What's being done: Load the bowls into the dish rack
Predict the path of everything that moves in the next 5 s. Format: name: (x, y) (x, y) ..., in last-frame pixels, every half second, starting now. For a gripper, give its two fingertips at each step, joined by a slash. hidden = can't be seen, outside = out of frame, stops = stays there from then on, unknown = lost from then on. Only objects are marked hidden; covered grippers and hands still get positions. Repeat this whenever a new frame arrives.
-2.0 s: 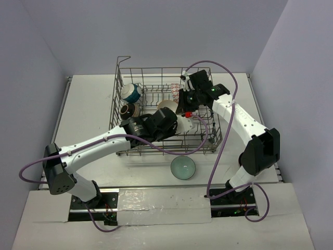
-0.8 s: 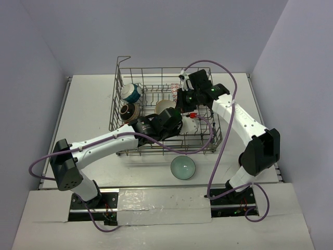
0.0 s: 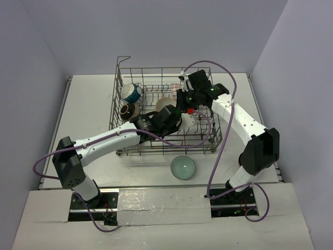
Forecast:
robot's left gripper: (167, 124)/(167, 124) (166, 123)/(166, 123) (163, 120)/(163, 122) (159, 117)/(162, 123) (171, 121)/(172, 129) (180, 124)/(180, 132) (173, 126)/(173, 133) (171, 129)/(171, 131) (169, 128)/(170, 129) (166, 127)/(166, 128) (165, 127)/(165, 128)
robot's right gripper: (174, 114)/(177, 113) (175, 110)/(175, 110) (176, 110)/(176, 110) (178, 114)/(179, 114) (180, 118)/(180, 118) (174, 121)/(175, 121) (174, 121)/(175, 121) (174, 118)/(174, 118) (172, 117)/(174, 117) (171, 119)/(176, 118) (173, 113)/(182, 113)

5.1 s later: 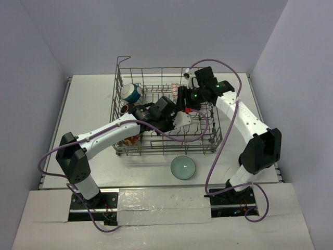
cream bowl with dark stripes: (164, 108) (169, 104) (178, 103) (189, 106) (197, 107) (203, 108) (206, 106) (207, 108) (207, 112) (206, 113) (205, 114)
robot's left gripper: (165, 127)/(165, 128) (172, 117)/(172, 118) (190, 102)/(190, 103) (196, 106)/(197, 106) (205, 102)/(205, 101) (208, 106)/(209, 106) (209, 105)/(209, 105) (210, 104)/(210, 103) (210, 106)/(210, 106) stops
robot's right gripper: (174, 112)/(183, 111) (186, 98)/(195, 100) (196, 97)/(207, 100) (205, 91)/(216, 96) (211, 91)/(222, 97) (214, 90)/(225, 96) (213, 90)/(224, 97) (213, 90)/(223, 97) (214, 90)/(223, 97) (212, 90)/(221, 97) (211, 91)/(219, 98)

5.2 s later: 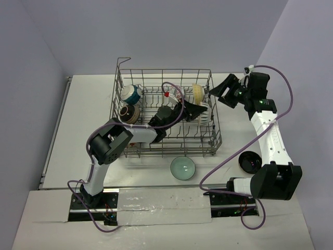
cream bowl with dark stripes: (204, 114) (205, 112) (206, 111) (207, 113) (207, 112) (208, 113) (209, 115) (207, 118) (205, 120) stops
robot's left gripper: (207, 108)/(207, 108) (206, 108)/(206, 107) (210, 105)/(211, 105) (210, 106)/(210, 106) (210, 107)/(211, 106) (212, 105)/(213, 105) (213, 110)/(213, 110) (210, 112)/(211, 112) (208, 113)/(209, 113) stops

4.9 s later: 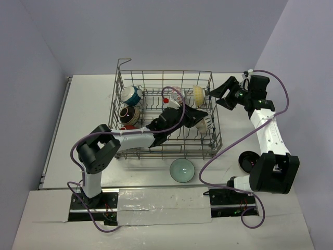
cream bowl with dark stripes: (204, 122) (204, 122) (202, 122) (201, 120) (194, 129) stops
robot's left gripper: (206, 114)/(207, 113) (207, 114)/(207, 114) (208, 114)/(209, 112) (205, 113)/(210, 111) (204, 109)/(209, 107) (209, 103)/(214, 103) (207, 101)/(212, 101) (197, 93)/(207, 96) (183, 97)/(195, 100) (165, 107)/(176, 110) (168, 117)/(178, 121)
robot's right gripper: (210, 93)/(216, 101) (209, 92)/(216, 100) (209, 92)/(216, 100) (209, 92)/(216, 100) (210, 92)/(217, 101) (210, 91)/(218, 99) (209, 90)/(218, 97) (204, 94)/(214, 100) (195, 103)/(205, 106) (191, 110)/(200, 112) (195, 114)/(204, 116)

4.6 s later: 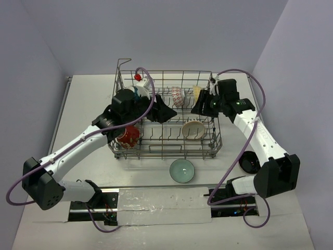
robot's left gripper: (166, 109)/(177, 113) (168, 118)/(177, 122) (167, 119)/(177, 124) stops
robot's right gripper: (191, 111)/(201, 113) (195, 116)/(203, 117) (195, 118)/(203, 119) (196, 118)/(204, 119) (194, 119)/(202, 120) (193, 117)/(201, 118) (196, 109)/(205, 110) (194, 117)/(203, 117) (194, 123)/(203, 123) (199, 125)/(204, 126) (203, 127)/(203, 127)

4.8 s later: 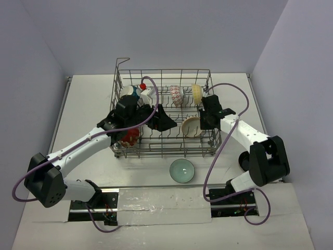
cream bowl with dark stripes: (192, 127) (191, 128) (190, 130) (187, 112) (186, 107) (178, 121) (168, 141) (160, 176) (159, 189) (158, 194) (156, 196)
robot's left gripper: (167, 120)/(177, 124) (167, 121)/(177, 124) (167, 121)/(177, 124) (167, 121)/(177, 124) (166, 120)/(176, 124) (152, 108)/(166, 113) (141, 104)/(156, 109) (131, 105)/(148, 109) (129, 110)/(145, 114) (128, 114)/(145, 118) (128, 114)/(145, 118)
robot's right gripper: (203, 127)/(203, 127) (202, 129)/(202, 129) (201, 131)/(201, 131) (199, 113)/(199, 113) (198, 110)/(198, 110) (191, 116)/(191, 116) (180, 140)/(180, 140) (171, 172)/(171, 172) (170, 182)/(170, 182) (168, 186)/(168, 186) (165, 187)/(165, 187)

